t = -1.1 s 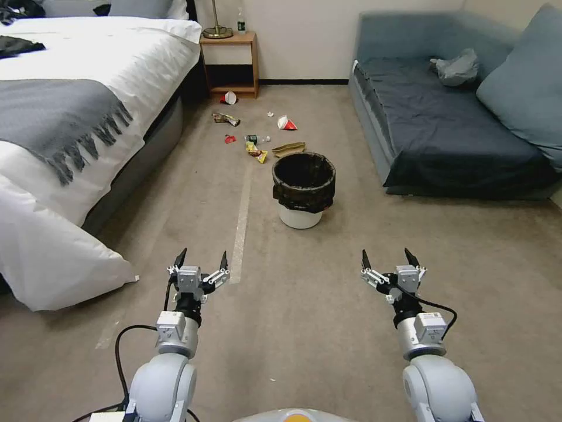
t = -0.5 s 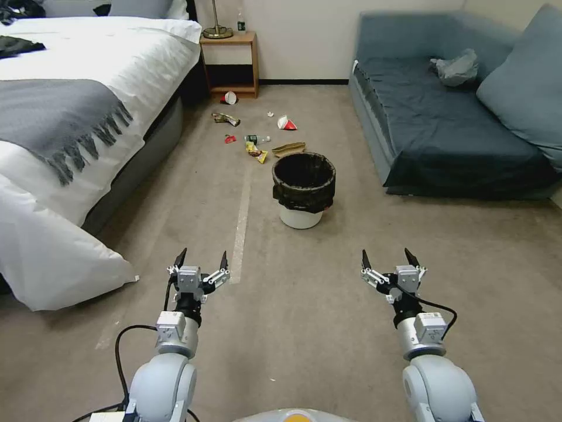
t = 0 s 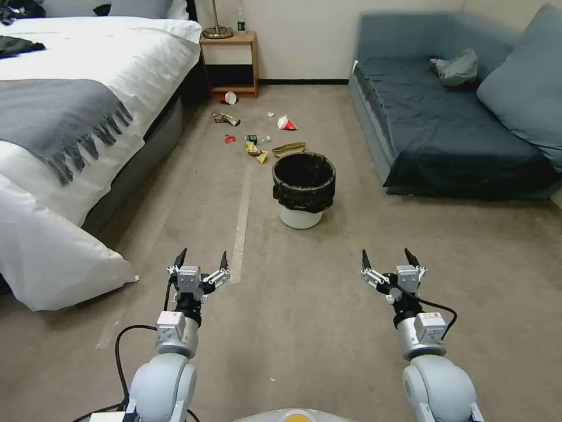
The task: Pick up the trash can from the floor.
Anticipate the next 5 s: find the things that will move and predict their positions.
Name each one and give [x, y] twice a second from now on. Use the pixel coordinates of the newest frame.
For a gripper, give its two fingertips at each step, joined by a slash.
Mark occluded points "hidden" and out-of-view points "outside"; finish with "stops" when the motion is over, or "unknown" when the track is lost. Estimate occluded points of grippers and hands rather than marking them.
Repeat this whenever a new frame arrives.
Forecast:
white trash can with black liner: [303, 190] [303, 190] [303, 190] [303, 190] [301, 190] [274, 190] [259, 191] [260, 191] [257, 197] [257, 206] [256, 218]
robot's left gripper: [187, 247]/[226, 249] [181, 259]/[223, 256] [183, 258]/[225, 257] [182, 256]/[225, 255] [184, 254]/[226, 254] [183, 255]/[225, 255] [180, 255]/[223, 254] [177, 255]/[220, 253] stops
robot's right gripper: [406, 248]/[365, 250] [408, 284]/[364, 287] [410, 279]/[367, 281] [408, 277]/[366, 280] [408, 276]/[365, 280] [408, 277]/[366, 280] [405, 278]/[362, 284] [403, 278]/[361, 286] stops

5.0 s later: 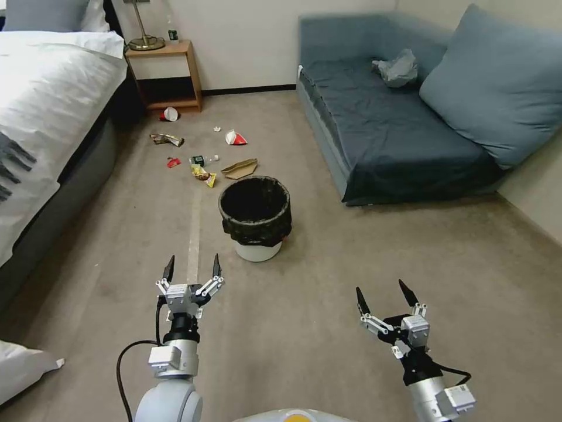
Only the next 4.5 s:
white trash can with black liner: [256, 218] [253, 230] [251, 242] [250, 253] [248, 263] stops
robot's left gripper: [175, 255]/[218, 252] [174, 255]/[218, 252] [174, 255]/[217, 252] [171, 256]/[215, 251] [167, 260]/[210, 253] [182, 270]/[219, 257] [189, 271]/[221, 255] [203, 271]/[219, 262] [211, 270]/[213, 269] [205, 254]/[207, 253]
robot's right gripper: [400, 280]/[359, 288] [400, 281]/[359, 288] [399, 280]/[358, 288] [399, 281]/[358, 288] [399, 280]/[358, 287] [399, 279]/[358, 288] [394, 282]/[353, 292] [392, 283]/[351, 293] stops

